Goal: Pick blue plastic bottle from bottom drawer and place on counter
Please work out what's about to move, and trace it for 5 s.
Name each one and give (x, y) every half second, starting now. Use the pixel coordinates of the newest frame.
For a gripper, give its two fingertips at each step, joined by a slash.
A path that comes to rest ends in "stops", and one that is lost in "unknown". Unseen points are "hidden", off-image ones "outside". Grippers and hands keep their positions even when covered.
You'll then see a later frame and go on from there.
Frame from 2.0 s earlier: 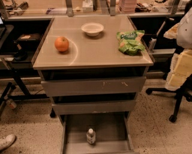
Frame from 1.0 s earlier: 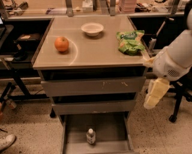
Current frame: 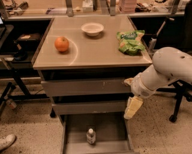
robot gripper: (127, 118)/(124, 81) (123, 123)/(122, 88) (120, 127)/(121, 94) (116, 131)/(119, 100) (113, 135)/(117, 107) (106, 139)/(110, 112) (104, 140)/(108, 114) (103, 142)/(108, 117) (103, 143)/(109, 119) (101, 143)/(108, 119) (97, 143)/(104, 119)

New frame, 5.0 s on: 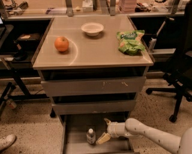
robot gripper: (97, 143)/(104, 119) (94, 143)/(101, 118) (92, 143)/(99, 119) (91, 144)/(96, 119) (90, 144)/(94, 120) (89, 145)/(92, 121) (88, 146)/(92, 123) (86, 142)/(89, 127) (86, 139)/(88, 128) (86, 137)/(89, 127) (87, 135)/(89, 126)

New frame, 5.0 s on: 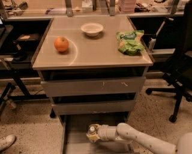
clear plastic bottle with white cap: (92, 134) (93, 132) (93, 131) (93, 131) (91, 129) (91, 125) (90, 123) (92, 116) (94, 106) (95, 100) (97, 92)
robot gripper: (87, 135)/(89, 126) (86, 132)/(90, 123) (86, 131)/(90, 122) (86, 131)/(90, 121) (84, 129)/(88, 119) (83, 125)/(88, 115) (83, 123)/(87, 113) (84, 115)/(88, 105) (86, 105)/(91, 95) (87, 99)/(91, 89) (88, 91)/(93, 81)

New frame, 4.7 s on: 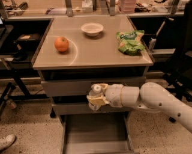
clear plastic bottle with white cap: (96, 98) (97, 90) (99, 82) (101, 72) (102, 60) (103, 49) (102, 38) (101, 32) (97, 33) (94, 31) (95, 27)
robot gripper: (87, 97)/(92, 86) (88, 89)/(94, 78) (89, 81)/(95, 70) (90, 71)/(97, 60) (91, 60)/(98, 46) (91, 49)/(98, 34) (91, 39)/(98, 24) (90, 33)/(96, 19) (87, 32)/(94, 20) (85, 29)/(91, 17) (86, 26)/(92, 14)

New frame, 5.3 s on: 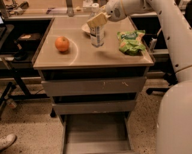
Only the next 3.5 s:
clear plastic bottle with white cap: (97, 26) (96, 30) (95, 33) (95, 34) stops
robot gripper: (88, 24)/(94, 12) (88, 27)/(93, 16) (87, 30)/(92, 19) (87, 31)/(92, 20) (87, 31)/(92, 21) (87, 31)/(92, 21) (87, 31)/(92, 21) (88, 35)/(92, 18)

